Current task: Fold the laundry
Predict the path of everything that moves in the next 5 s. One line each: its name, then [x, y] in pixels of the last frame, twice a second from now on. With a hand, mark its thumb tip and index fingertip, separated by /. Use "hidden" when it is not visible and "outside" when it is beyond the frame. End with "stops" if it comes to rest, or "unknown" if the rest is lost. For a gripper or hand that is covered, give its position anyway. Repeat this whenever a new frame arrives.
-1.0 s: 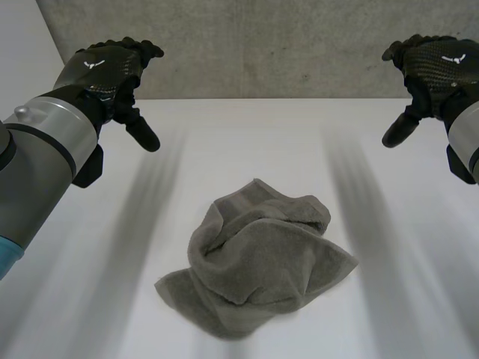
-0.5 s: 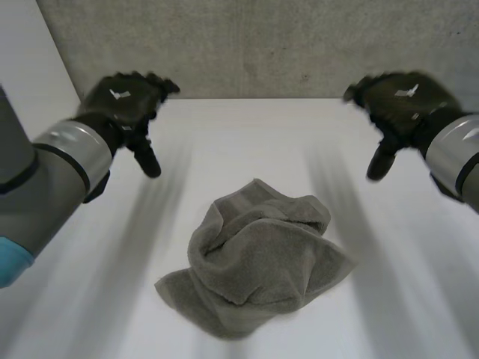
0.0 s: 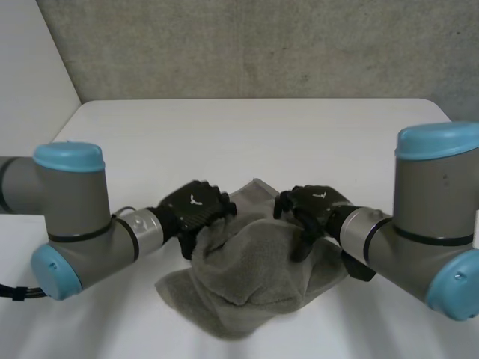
gray towel: [254, 260] [245, 239] [235, 217] [234, 213] [239, 217] [240, 214] [251, 201] [268, 200] [254, 192] [240, 185] [229, 178]
left hand: [189, 255]/[233, 209] [182, 250]/[214, 209] [175, 244]/[196, 209] [148, 246]/[184, 177] [141, 248]/[178, 188] [130, 255]/[161, 208] [126, 200]/[144, 169] [124, 202]/[143, 172] [117, 201]/[133, 170] [110, 200]/[124, 168] [102, 198]/[114, 166]
right hand: [296, 257]/[277, 215] [302, 252]/[282, 218] [308, 246]/[288, 221] [329, 236]/[312, 215] [355, 242]/[339, 225] [359, 235]/[344, 218] [371, 195]/[355, 177] [373, 170]/[353, 160] [364, 189]/[345, 174] [355, 208]/[336, 188] [354, 217]/[336, 194]

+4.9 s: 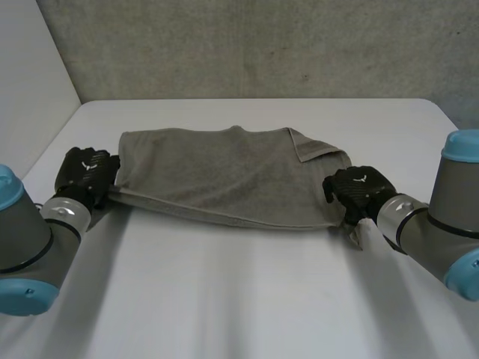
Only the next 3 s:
gray towel: [228, 179] [232, 176] [236, 174] [243, 182] [243, 188] [231, 102] [245, 192]
left hand: [104, 199]/[116, 166] [94, 196]/[108, 165] [85, 193]/[99, 163] [74, 191]/[90, 163] [107, 167]/[120, 146] [77, 112]/[89, 93] [82, 245]/[100, 218]
right hand: [348, 223]/[329, 200] [376, 193]/[361, 173] [405, 163]/[392, 146] [438, 139]/[427, 125] [401, 147]/[389, 131] [405, 100]/[395, 84] [416, 214]/[406, 199]

